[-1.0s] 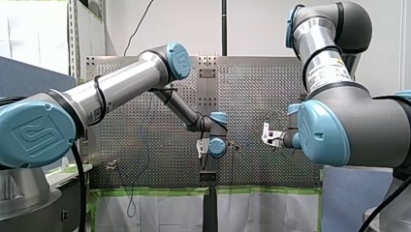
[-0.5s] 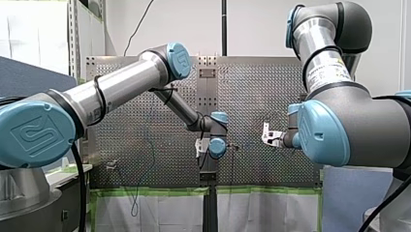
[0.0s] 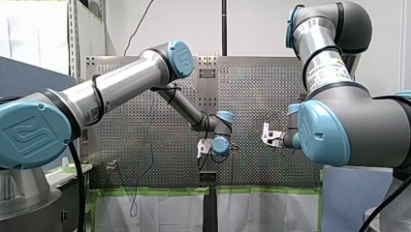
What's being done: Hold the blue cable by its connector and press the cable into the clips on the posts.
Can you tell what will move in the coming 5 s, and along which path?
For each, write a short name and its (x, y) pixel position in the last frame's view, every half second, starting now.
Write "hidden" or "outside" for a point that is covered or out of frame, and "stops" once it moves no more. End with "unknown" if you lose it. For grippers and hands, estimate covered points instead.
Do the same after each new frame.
blue cable: (164, 147) (164, 147) (164, 147) (164, 147) (164, 147) (164, 147) (164, 147) (164, 145) (165, 142) (165, 139) (165, 137)
robot's left gripper: (225, 150) (229, 150) (236, 150) (240, 150) (240, 150) (241, 150) (238, 148) (233, 134) (225, 122) (222, 115) (216, 110)

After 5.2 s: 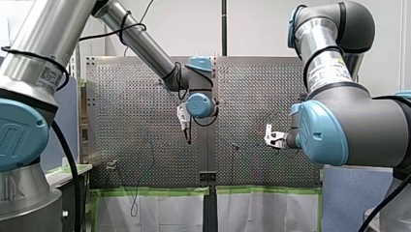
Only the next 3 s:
robot's left gripper: (214, 108) (209, 103) (197, 107) (184, 104) (181, 104) stops
robot's right gripper: (272, 143) (274, 139) (277, 124) (277, 117) stops

